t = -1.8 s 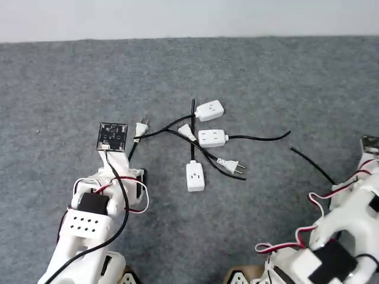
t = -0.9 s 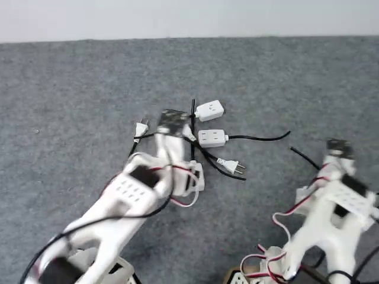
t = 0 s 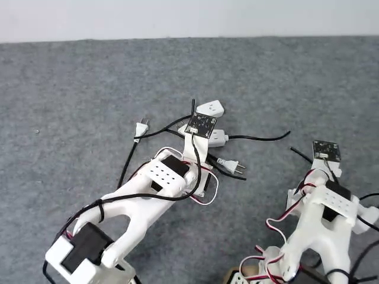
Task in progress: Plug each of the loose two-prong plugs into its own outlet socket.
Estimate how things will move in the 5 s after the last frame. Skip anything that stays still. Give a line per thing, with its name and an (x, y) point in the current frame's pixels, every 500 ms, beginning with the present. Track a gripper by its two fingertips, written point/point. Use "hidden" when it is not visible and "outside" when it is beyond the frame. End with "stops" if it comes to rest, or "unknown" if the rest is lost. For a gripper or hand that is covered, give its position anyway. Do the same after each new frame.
white outlet socket with black cord: (195, 176) (192, 176) (183, 175) (174, 174) (164, 169) (160, 171) (158, 178) (156, 183) (156, 183) hidden (146, 175)
white two-prong plug with black cord: (187, 132) (187, 132) (186, 132) (185, 132) (178, 130) (172, 128) (169, 130) (170, 133) stops
left gripper: (187, 176)/(204, 182) (184, 176)/(205, 182) (175, 173)/(194, 178) (166, 170)/(183, 175) (157, 167)/(173, 173) (153, 170)/(170, 176) (150, 179)/(166, 185) (146, 186)/(161, 193) (145, 189)/(159, 198) (153, 182)/(167, 191) (140, 173)/(156, 183)

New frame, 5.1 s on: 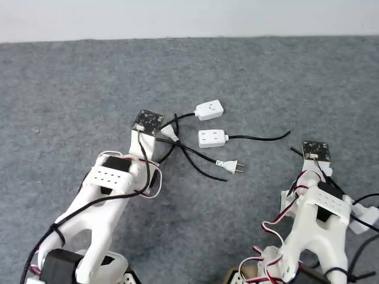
left gripper: (137, 172)/(153, 181) (134, 170)/(148, 182) (130, 173)/(143, 186) (128, 167)/(142, 180) (127, 164)/(141, 177) (129, 164)/(143, 177) (141, 169)/(153, 184) (140, 177)/(151, 193) (132, 169)/(143, 185) (129, 166)/(138, 183) (128, 166)/(137, 184)

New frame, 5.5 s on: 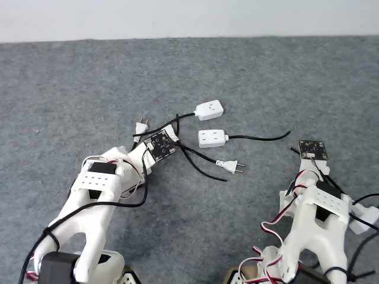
white outlet socket with black cord: hidden hidden hidden hidden hidden (169, 181) (170, 188) (172, 192) (172, 195) (172, 196) (162, 194)
white two-prong plug with black cord: (170, 133) (170, 133) (170, 132) hidden hidden (163, 138) stops
left gripper: (127, 166)/(138, 185) (128, 166)/(139, 186) (133, 166)/(144, 184) (141, 170)/(155, 185) (152, 177)/(169, 186) (158, 184)/(178, 189) (159, 191)/(178, 196) (161, 192)/(179, 197) (162, 190)/(181, 194) (171, 189)/(187, 195) (174, 183)/(188, 190)

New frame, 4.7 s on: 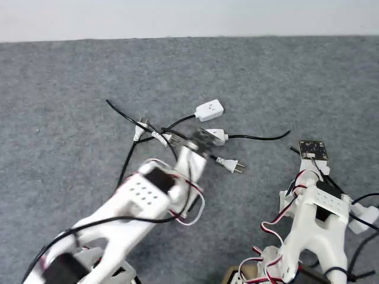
white outlet socket with black cord: hidden (162, 194) (152, 195) (140, 204) (140, 204) (140, 204) (140, 204) (140, 204) (140, 201) (146, 191) (156, 176)
left gripper: (179, 189)/(193, 196) (170, 179)/(185, 186) (155, 176)/(169, 182) (149, 180)/(163, 184) (153, 169)/(172, 170) (133, 196)/(153, 200) (133, 198)/(155, 202) (133, 199)/(158, 202) (133, 195)/(154, 197) (138, 183)/(158, 185) (147, 169)/(167, 171)

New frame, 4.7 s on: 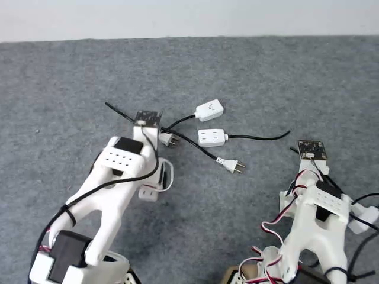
white outlet socket with black cord: (150, 186) (159, 169) (165, 185) (169, 187) stops
left gripper: (142, 176)/(162, 178) (150, 165)/(171, 166) (156, 180)/(177, 183) (157, 186)/(184, 193) (147, 179)/(174, 182) (110, 180)/(139, 175) (79, 191)/(104, 178) (78, 193)/(104, 183) stops
right gripper: (292, 198)/(304, 199) (292, 198)/(304, 199) (292, 198)/(304, 199) (292, 198)/(304, 199) (292, 198)/(304, 199) (284, 193)/(297, 192) (253, 169)/(267, 162) (223, 155)/(238, 144) (219, 161)/(234, 149) (219, 167)/(233, 156) (221, 169)/(229, 159)

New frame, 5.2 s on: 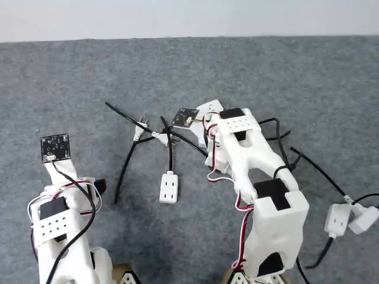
left gripper: (79, 194)/(105, 185) (79, 194)/(105, 185) (89, 197)/(104, 198) (97, 193)/(111, 198) (105, 202)/(118, 210) (105, 208)/(118, 216) (102, 207)/(115, 214) stops
right gripper: (220, 170)/(227, 160) (221, 169)/(229, 160) (209, 183)/(216, 175) (181, 187)/(188, 179) (162, 191)/(170, 182) (163, 189)/(172, 182) (166, 186)/(176, 181) (168, 184)/(178, 180) (169, 185)/(180, 182) (172, 187)/(182, 183) (173, 193)/(183, 189)

